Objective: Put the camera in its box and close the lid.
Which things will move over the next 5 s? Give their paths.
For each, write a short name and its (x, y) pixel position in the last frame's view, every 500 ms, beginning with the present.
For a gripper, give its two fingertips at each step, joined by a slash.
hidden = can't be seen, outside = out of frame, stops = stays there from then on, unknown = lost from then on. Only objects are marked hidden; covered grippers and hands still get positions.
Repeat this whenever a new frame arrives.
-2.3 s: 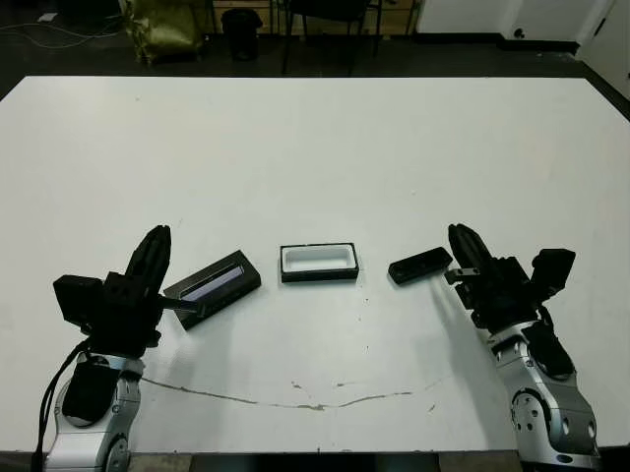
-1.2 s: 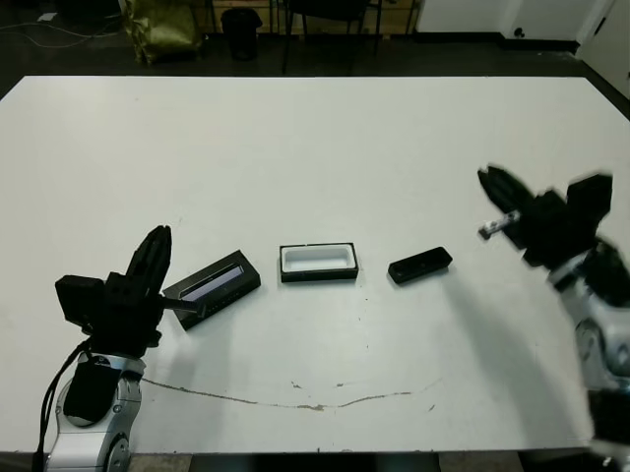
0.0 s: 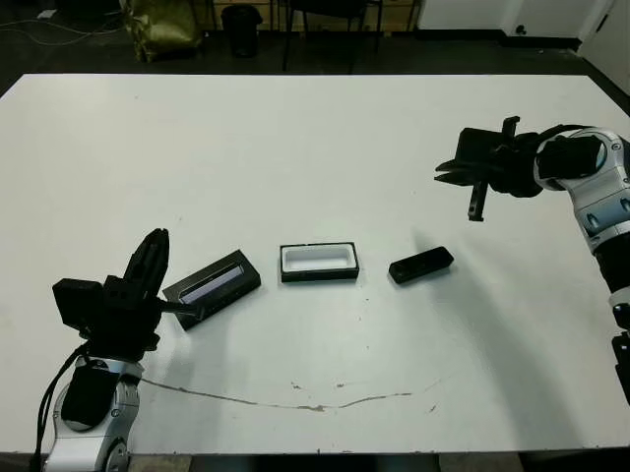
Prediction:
slim black camera: (420, 265) (420, 265) (420, 265) (420, 265) (420, 265) (423, 270) (425, 275) (427, 281) (424, 290) (422, 294) (421, 295)
right gripper: (434, 178)/(435, 169) (430, 198)/(430, 189) (425, 217)/(425, 209) (423, 230)/(423, 222) (420, 242)/(420, 234) (425, 251)/(425, 244) (429, 260)/(429, 253) (432, 270)/(432, 263) (432, 282)/(431, 275) (442, 276)/(441, 268) (483, 203)/(487, 193)

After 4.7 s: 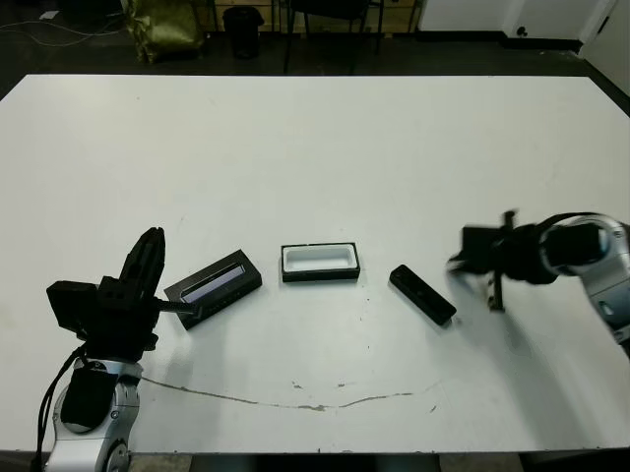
slim black camera: (421, 295) (421, 295) (421, 295) (421, 295) (421, 295) (421, 295) (421, 295) (421, 295) (426, 290) (426, 281) (432, 282)
right gripper: (448, 269)/(449, 261) (507, 158)/(513, 148) (466, 223)/(473, 216) (448, 257)/(455, 250) (434, 278)/(454, 261) (417, 301)/(462, 265) (407, 309)/(456, 271) (402, 306)/(451, 269) (417, 294)/(447, 269) (412, 283)/(430, 265) (418, 286)/(436, 268)

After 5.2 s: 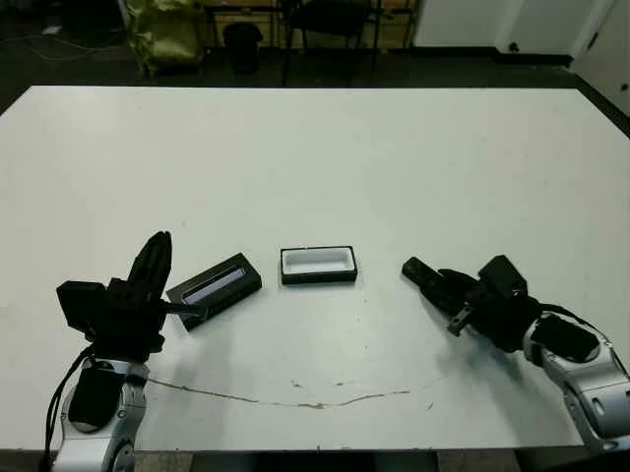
slim black camera: (434, 282) (431, 259) (421, 224) (389, 201) (351, 218) (338, 239) (338, 242) (335, 243) (332, 249) (327, 254) (319, 256)
right gripper: (420, 287)/(438, 269) (418, 259)/(433, 247) (409, 229)/(425, 211) (377, 210)/(388, 184) (342, 229)/(345, 201) (331, 250)/(331, 223) (333, 254)/(330, 227) (330, 255)/(326, 228) (327, 260)/(323, 232) (323, 264)/(319, 237) (315, 266)/(311, 241)

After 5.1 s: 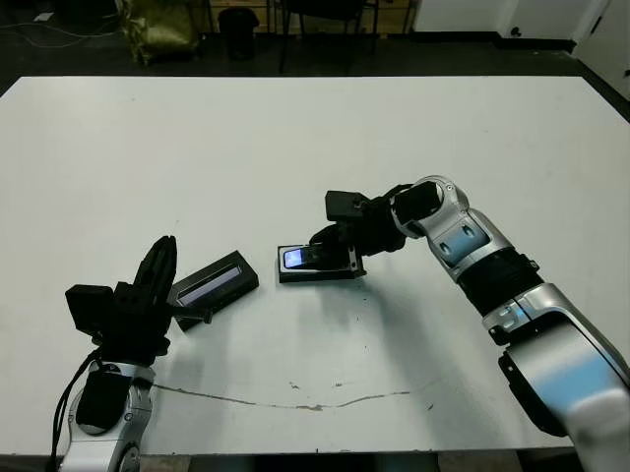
left gripper: (165, 236)/(173, 237) (165, 237)/(173, 238) (165, 239)/(173, 240) (165, 240)/(173, 241) (161, 236)/(169, 237) (153, 231)/(160, 233) (153, 235)/(171, 253) (162, 247)/(200, 298) (170, 261)/(215, 318) (171, 265)/(214, 316) (173, 267)/(214, 319)
right gripper: (314, 266)/(309, 242) (311, 267)/(306, 243) (311, 280)/(302, 242) (317, 259)/(310, 194) (353, 189)/(365, 136) (409, 202)/(425, 186) (423, 241)/(429, 235) (429, 240)/(435, 234) (430, 240)/(436, 235) (429, 244)/(435, 239) (426, 249)/(432, 244)

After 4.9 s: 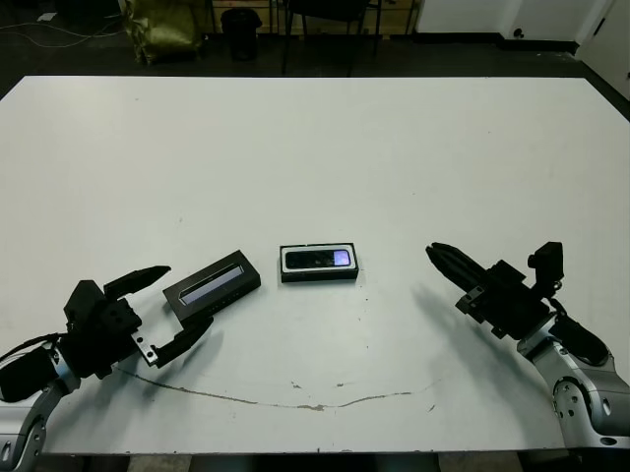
black box lid: (212, 289) (212, 289) (210, 283) (207, 278) (204, 272) stops
left gripper: (170, 267)/(213, 318) (184, 267)/(219, 324) (189, 278)/(211, 304) (199, 279)/(216, 297) (211, 277)/(223, 294) (203, 267)/(214, 297) (190, 255)/(200, 303) (176, 244)/(187, 308) (170, 233)/(193, 288) (173, 240)/(194, 291) (173, 245)/(193, 294)

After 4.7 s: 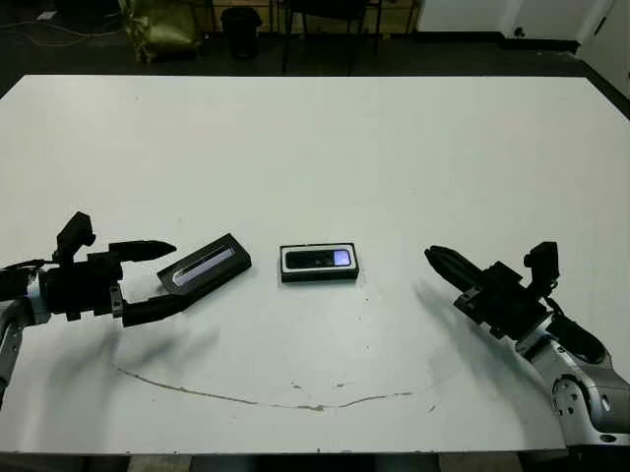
black box lid: (204, 271) (204, 271) (205, 269) (209, 268) (210, 267) (210, 267) (210, 267) (210, 267) (211, 267) (217, 266) (248, 195)
left gripper: (177, 249)/(192, 299) (170, 243)/(193, 292) (173, 247)/(197, 294) (173, 256)/(199, 298) (165, 254)/(195, 293) (168, 251)/(195, 296) (173, 249)/(196, 299) (179, 250)/(199, 298) (190, 252)/(206, 292) (194, 253)/(212, 289) (218, 183)/(242, 225)

